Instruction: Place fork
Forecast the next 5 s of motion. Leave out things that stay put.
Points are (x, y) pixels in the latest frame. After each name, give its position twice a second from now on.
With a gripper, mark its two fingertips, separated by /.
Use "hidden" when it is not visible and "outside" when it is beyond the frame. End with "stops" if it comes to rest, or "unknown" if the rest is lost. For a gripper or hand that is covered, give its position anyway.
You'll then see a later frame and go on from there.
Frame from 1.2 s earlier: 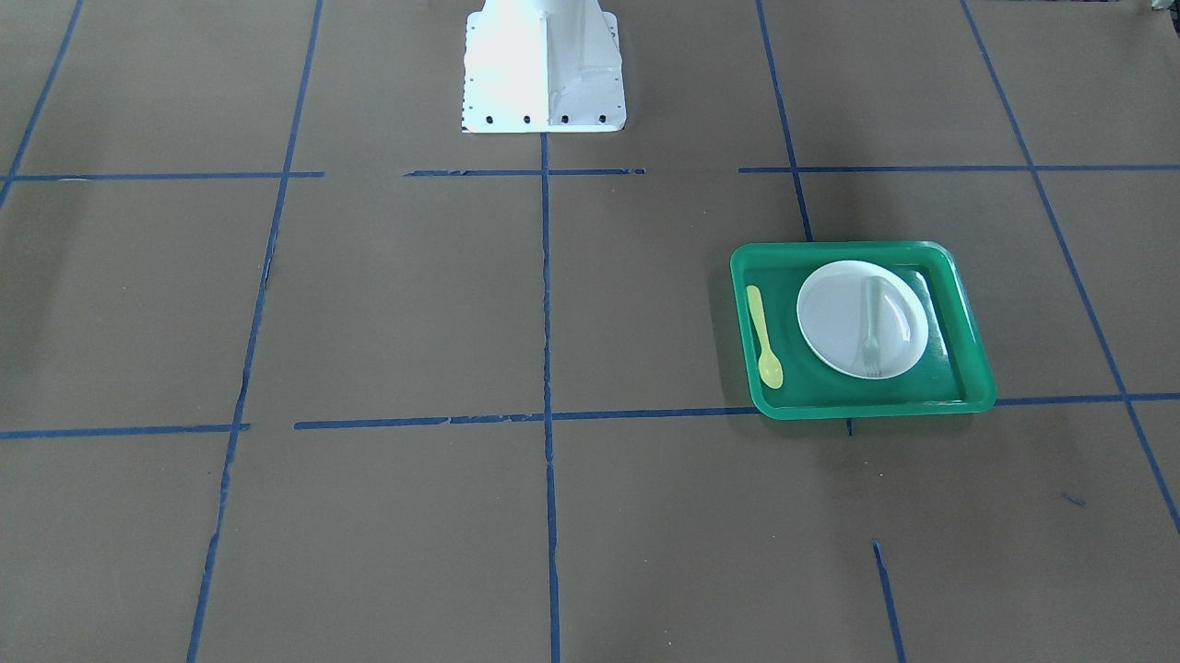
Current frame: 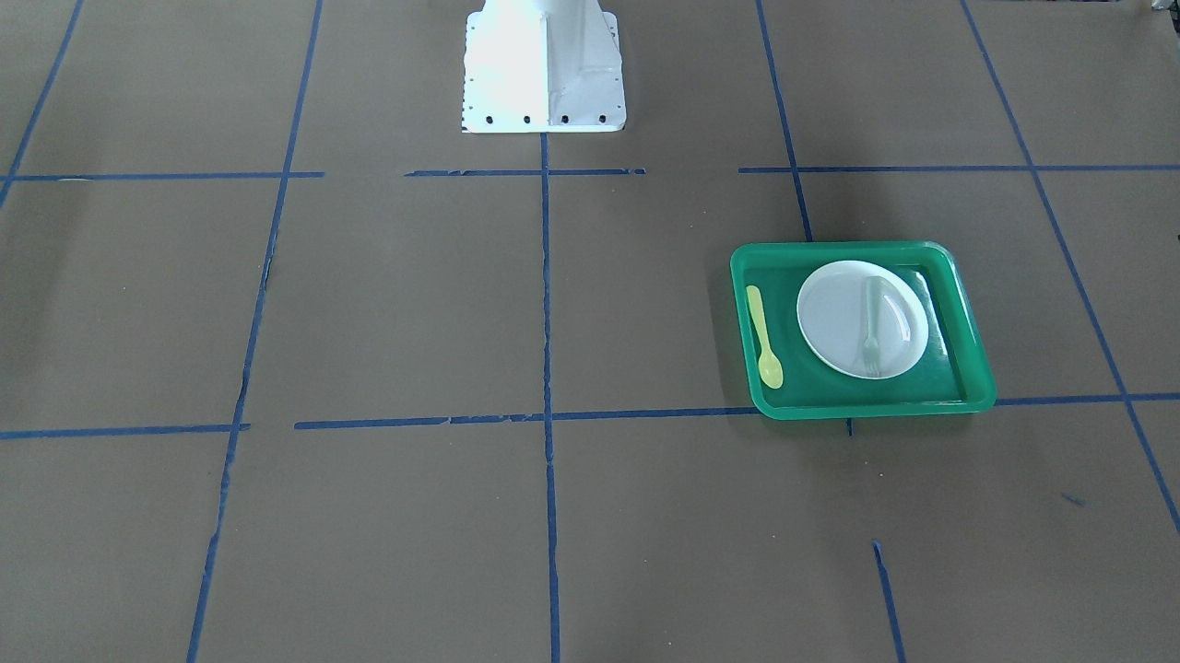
pale translucent plastic fork: (872, 326) (872, 326) (872, 326) (872, 326) (872, 326) (872, 326) (872, 326) (872, 326) (879, 326) (906, 326) (934, 326)
black robot gripper: outside (975, 296)/(1051, 315) (948, 299)/(1019, 316) (904, 302)/(967, 317) (864, 306)/(920, 318) (862, 306)/(907, 316) (862, 306)/(897, 315) (863, 306)/(892, 314) (871, 305)/(894, 312) (895, 302)/(916, 308) (920, 299)/(939, 303)

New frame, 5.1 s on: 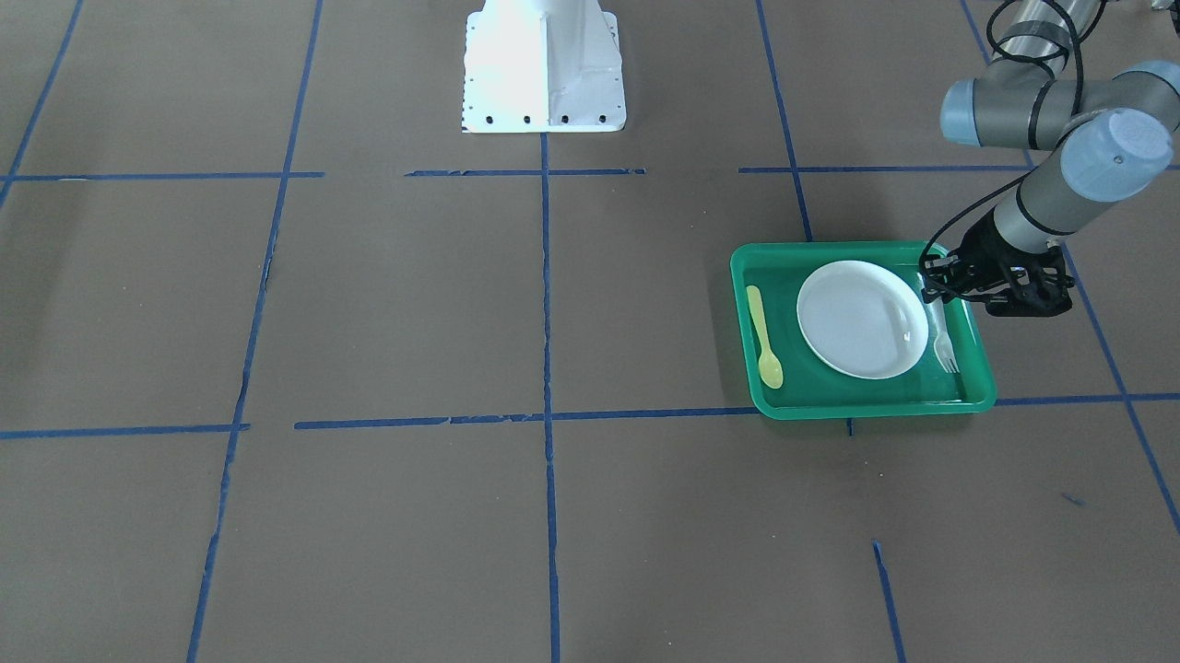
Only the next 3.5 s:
black robot gripper: (926, 298)/(944, 302) (930, 300)/(963, 303) (934, 301)/(983, 303) (950, 303)/(1013, 304) (1003, 306)/(1073, 304) outside outside outside

